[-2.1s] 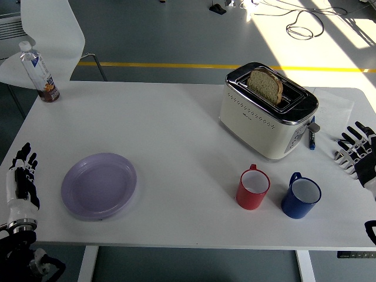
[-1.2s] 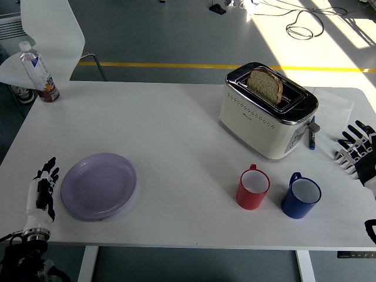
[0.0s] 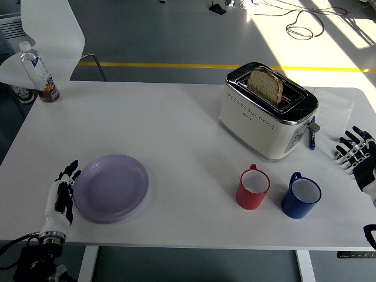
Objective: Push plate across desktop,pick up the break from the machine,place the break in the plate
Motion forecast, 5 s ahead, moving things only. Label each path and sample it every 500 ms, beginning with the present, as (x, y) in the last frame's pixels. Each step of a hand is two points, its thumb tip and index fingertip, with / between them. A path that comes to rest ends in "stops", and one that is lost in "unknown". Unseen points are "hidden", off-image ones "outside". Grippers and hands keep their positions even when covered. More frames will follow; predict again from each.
purple plate: (111, 188) (120, 188) (125, 189) (127, 189) (129, 190) (136, 191) (148, 193) (161, 197) (173, 203) (178, 206) (183, 209)
left robot hand: (68, 169)/(76, 161) (74, 164)/(83, 156) (76, 163)/(87, 155) (76, 165)/(86, 158) (78, 167)/(89, 161) (87, 167)/(99, 160) (98, 165)/(111, 159) (110, 164)/(125, 159) (123, 165)/(139, 160) (128, 167)/(145, 162) (123, 164)/(139, 160)

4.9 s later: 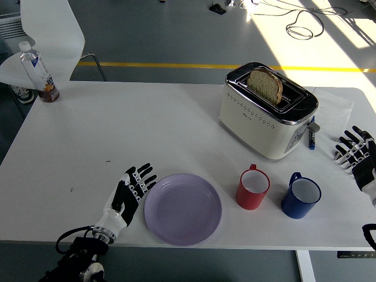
slice of bread: (264, 92) (264, 92) (264, 92) (264, 92) (264, 92) (264, 92) (264, 92) (267, 85) (287, 55) (271, 52) (229, 122)
left robot hand: (133, 168)/(149, 164) (86, 150)/(100, 143) (51, 138)/(65, 129) (43, 139)/(57, 130) (44, 143)/(57, 134) (45, 142)/(58, 134) (46, 141)/(60, 132) (45, 138)/(58, 129) (42, 140)/(56, 131) (43, 146)/(57, 137) (44, 149)/(57, 140)
right robot hand: (364, 133)/(354, 127) (365, 119)/(355, 114) (343, 52)/(345, 39) (270, 70)/(279, 39) (258, 83)/(266, 54) (257, 85)/(265, 60) (257, 87)/(267, 67) (264, 74)/(270, 62) (282, 44)/(285, 31) (270, 37)/(273, 23) (226, 104)/(223, 91)

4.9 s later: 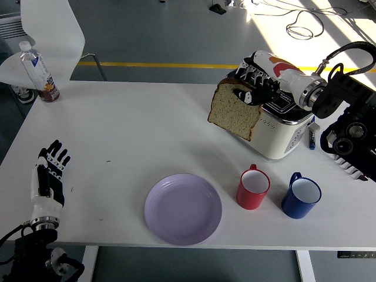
slice of bread: (236, 109) (200, 176) (183, 190) (187, 199) (187, 197) (187, 199) stops
left robot hand: (44, 149)/(58, 140) (43, 147)/(57, 139) (43, 147)/(57, 138) (44, 147)/(57, 139) (44, 147)/(57, 139) (44, 149)/(57, 140) (48, 152)/(61, 143) (47, 148)/(61, 139) stops
right robot hand: (233, 91)/(229, 77) (197, 156)/(199, 145) (185, 168)/(187, 157) (188, 177)/(190, 167) (185, 176)/(180, 165) (183, 157)/(177, 139) (217, 92)/(215, 68) (332, 51)/(337, 37) outside outside outside

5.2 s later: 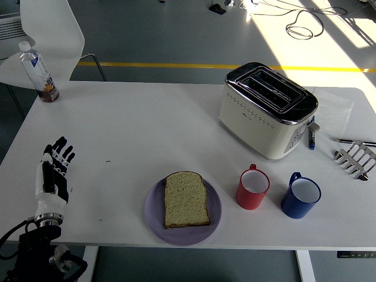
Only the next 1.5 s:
left robot hand: (49, 146)/(63, 137) (47, 147)/(61, 139) (43, 146)/(57, 137) (41, 142)/(55, 133)

